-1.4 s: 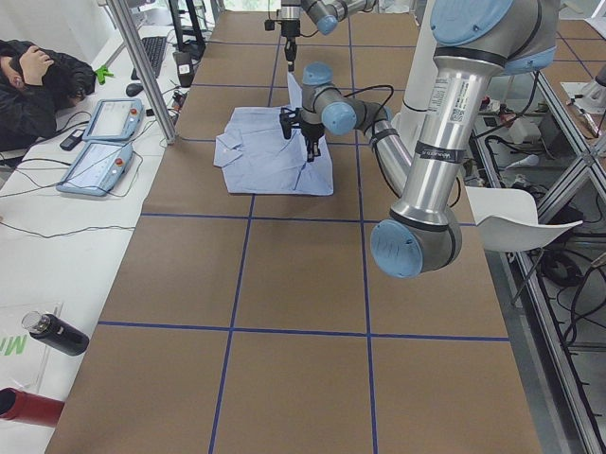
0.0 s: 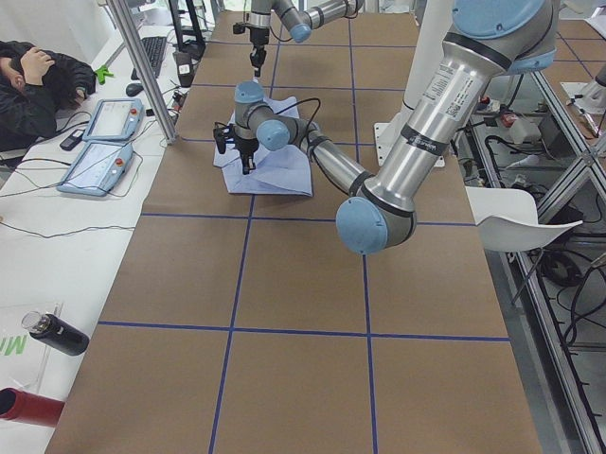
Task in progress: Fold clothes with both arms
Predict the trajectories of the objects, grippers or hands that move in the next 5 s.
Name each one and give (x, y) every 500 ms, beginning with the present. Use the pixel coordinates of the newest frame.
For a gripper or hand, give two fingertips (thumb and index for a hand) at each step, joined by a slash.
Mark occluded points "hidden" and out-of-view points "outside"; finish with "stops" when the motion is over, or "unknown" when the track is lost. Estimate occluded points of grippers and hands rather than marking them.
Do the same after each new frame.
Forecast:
robot's left gripper: (247, 174)/(247, 174) (238, 182)/(238, 182) (238, 182)/(238, 182) (240, 185)/(240, 184) (240, 188)/(240, 188) (239, 188)/(239, 187) (240, 192)/(236, 175) (241, 180)/(237, 161) (244, 173)/(239, 154) stops
robot's right gripper: (258, 77)/(258, 77) (251, 81)/(251, 81) (250, 84)/(250, 84) (248, 85)/(248, 85) (245, 87)/(245, 87) (243, 88)/(244, 88) (241, 89)/(247, 84) (258, 94)/(264, 88) (281, 99)/(287, 93) (289, 105)/(294, 98) (292, 106)/(295, 101)

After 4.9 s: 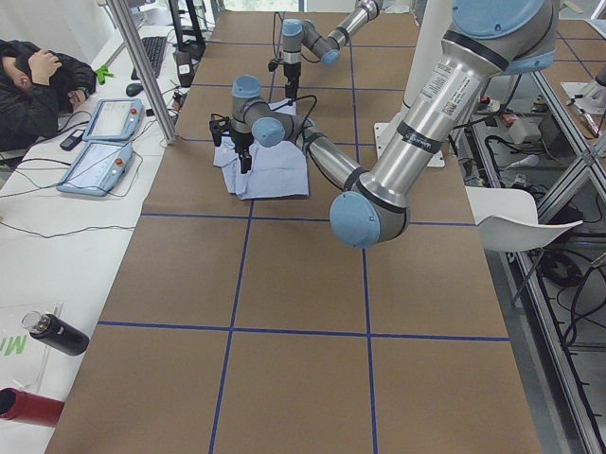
light blue shirt: (266, 151) (266, 151) (285, 141) (307, 128) (329, 115) stops
robot's left gripper: (244, 173)/(239, 154) (242, 174)/(237, 155) (241, 171)/(236, 152) (245, 166)/(239, 147) (250, 162)/(244, 143) (269, 159)/(263, 140) (310, 151)/(301, 133) (330, 154)/(320, 136) (329, 163)/(319, 147) (331, 168)/(321, 153) (333, 168)/(325, 155)
robot's right gripper: (291, 105)/(295, 99) (296, 103)/(296, 103) (310, 92)/(310, 92) (351, 76)/(351, 76) (382, 81)/(382, 81) (382, 83)/(383, 80) (339, 76)/(347, 72) (313, 67)/(322, 67) stops

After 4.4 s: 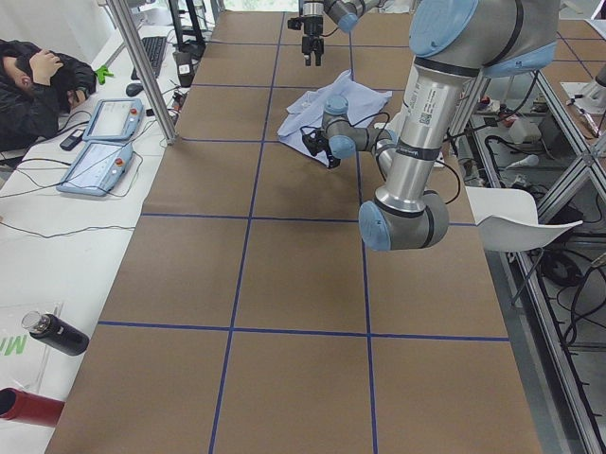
light blue shirt: (330, 117) (330, 117) (330, 117) (330, 117) (324, 119) (313, 123) (304, 127) (298, 130) (291, 132) stops
robot's left gripper: (330, 168)/(321, 153) (333, 168)/(324, 155) (331, 165)/(327, 159) (330, 162)/(328, 160) (316, 159)/(316, 159) (278, 151)/(277, 151) (244, 146)/(244, 146) (230, 145)/(230, 145) (228, 144)/(227, 143) (226, 141)/(226, 138) (229, 149)/(225, 132)
robot's right gripper: (309, 67)/(318, 67) (309, 66)/(318, 67) (308, 66)/(318, 66) (308, 67)/(317, 67) (304, 63)/(313, 63) (298, 60)/(304, 60) (295, 59)/(301, 60) (293, 59)/(300, 60) (293, 61)/(299, 62) (293, 64)/(299, 64) (297, 81)/(300, 77)

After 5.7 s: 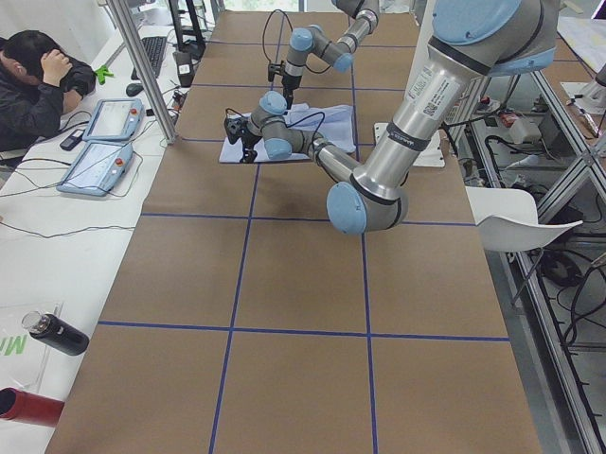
seated person's left hand (as seen in image): (45, 58)/(59, 51) (43, 82)/(40, 88) (42, 80)/(33, 88) (45, 83)/(36, 91) (50, 89)/(42, 95) (55, 95)/(47, 100) stops
seated person's right hand (as seen in image): (64, 98)/(66, 109) (79, 93)/(87, 99) (82, 94)/(90, 99) stops
robot's right gripper: (285, 114)/(284, 102) (285, 122)/(283, 109) (289, 125)/(286, 112) (291, 125)/(288, 111) (289, 122)/(286, 107) (286, 114)/(282, 99) (288, 107)/(284, 91) (290, 101)/(285, 86) (299, 110)/(291, 96) (308, 119)/(300, 104) (308, 121)/(300, 106)

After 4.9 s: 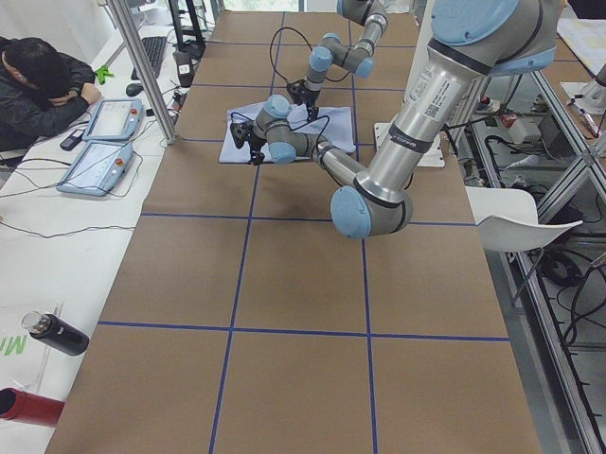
robot's left gripper: (250, 163)/(243, 143) (250, 163)/(243, 143) (250, 162)/(243, 142) (252, 159)/(245, 138) (254, 157)/(247, 136) (257, 150)/(251, 129) (285, 147)/(278, 125) (325, 149)/(316, 130) (347, 157)/(338, 139) (350, 156)/(341, 141) (345, 148)/(345, 147)
robot's right gripper: (308, 121)/(300, 106) (307, 122)/(299, 107) (305, 120)/(297, 105) (298, 112)/(290, 97) (293, 103)/(285, 88) (292, 97)/(283, 83) (301, 91)/(293, 79) (310, 84)/(305, 74) stops

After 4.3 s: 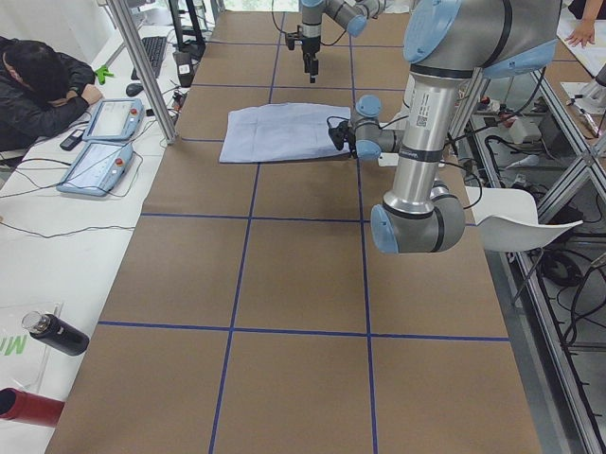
robot's left gripper: (350, 157)/(341, 140) (348, 152)/(343, 145) (346, 145)/(346, 145) (347, 142)/(347, 141) (348, 142)/(347, 142) (349, 140)/(348, 140) (351, 136)/(350, 135) (351, 134)/(351, 133) stops
robot's right gripper: (313, 83)/(308, 73) (313, 83)/(308, 74) (316, 89)/(314, 79) (324, 97)/(326, 87) (332, 107)/(338, 96) (341, 115)/(349, 103) (342, 118)/(350, 106) (345, 119)/(353, 107) (348, 122)/(355, 109) stops

